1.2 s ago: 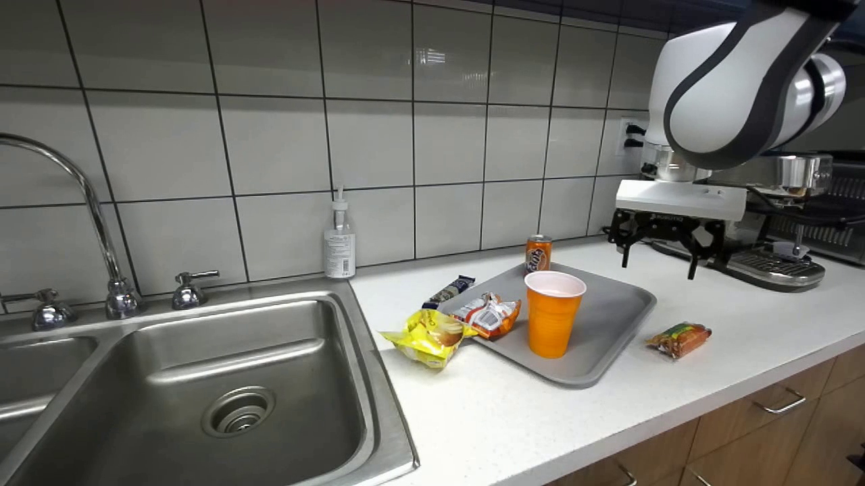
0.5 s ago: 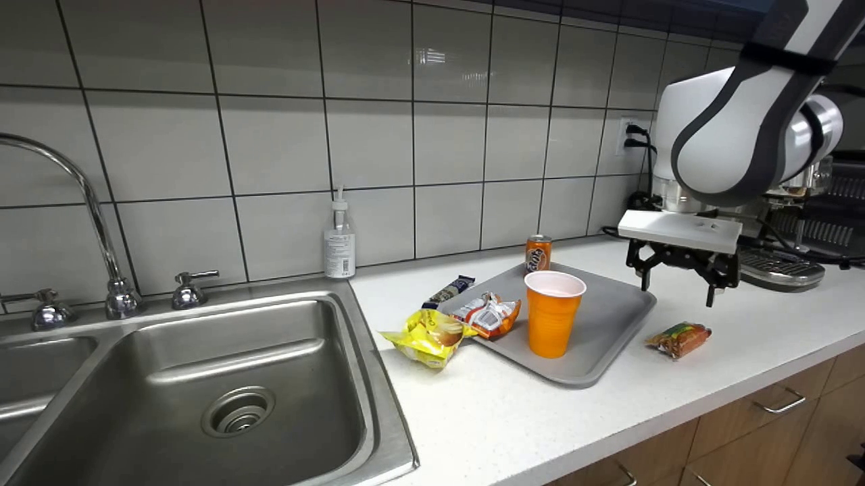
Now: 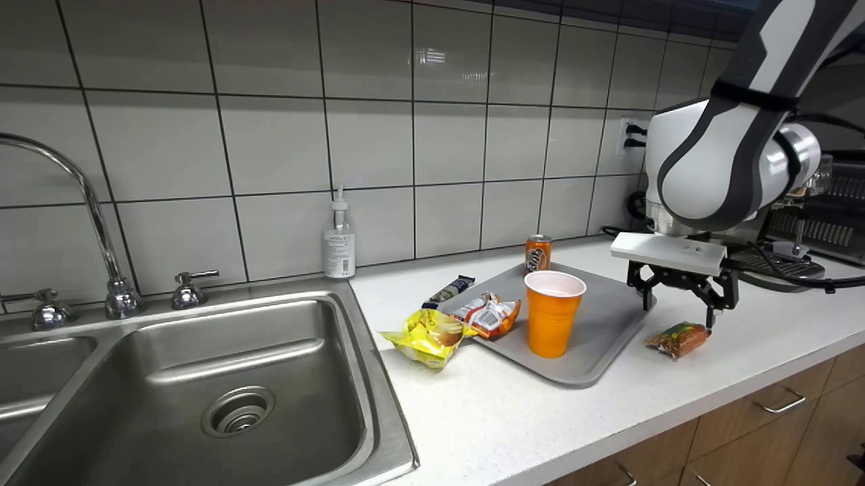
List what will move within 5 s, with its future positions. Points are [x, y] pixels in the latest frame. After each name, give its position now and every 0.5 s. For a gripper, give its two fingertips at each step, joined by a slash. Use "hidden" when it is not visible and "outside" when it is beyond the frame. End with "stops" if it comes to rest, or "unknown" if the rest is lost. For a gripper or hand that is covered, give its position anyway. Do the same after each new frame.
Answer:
orange and green snack bar: [680, 340] [680, 340] [680, 340] [681, 340] [691, 335] [702, 326] [698, 310] [678, 294] [643, 279] [626, 285] [615, 296]
gripper: [709, 323]/[650, 310] [714, 338]/[656, 324] [716, 347]/[658, 332] [699, 343]/[671, 336] [709, 339]/[683, 332] [723, 330]/[697, 322] [718, 314]/[694, 307] [695, 296]/[672, 289] [659, 280]/[639, 273] [637, 288]/[618, 281] [629, 297]/[610, 290]

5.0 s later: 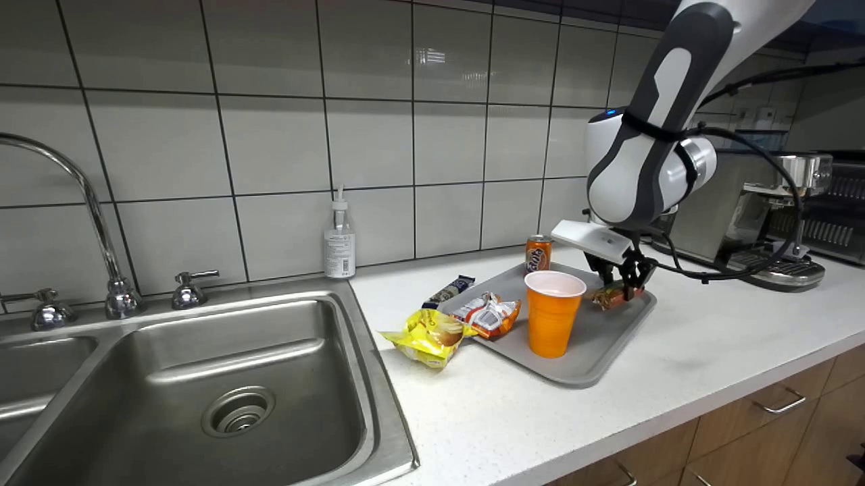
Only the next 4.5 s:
gripper: [629, 297]/[610, 290] [637, 299]/[601, 286] [638, 291]/[596, 276] [645, 281]/[600, 267] [646, 264]/[597, 249] [626, 250]/[574, 237] [608, 245]/[554, 235] [594, 242]/[541, 234] stops

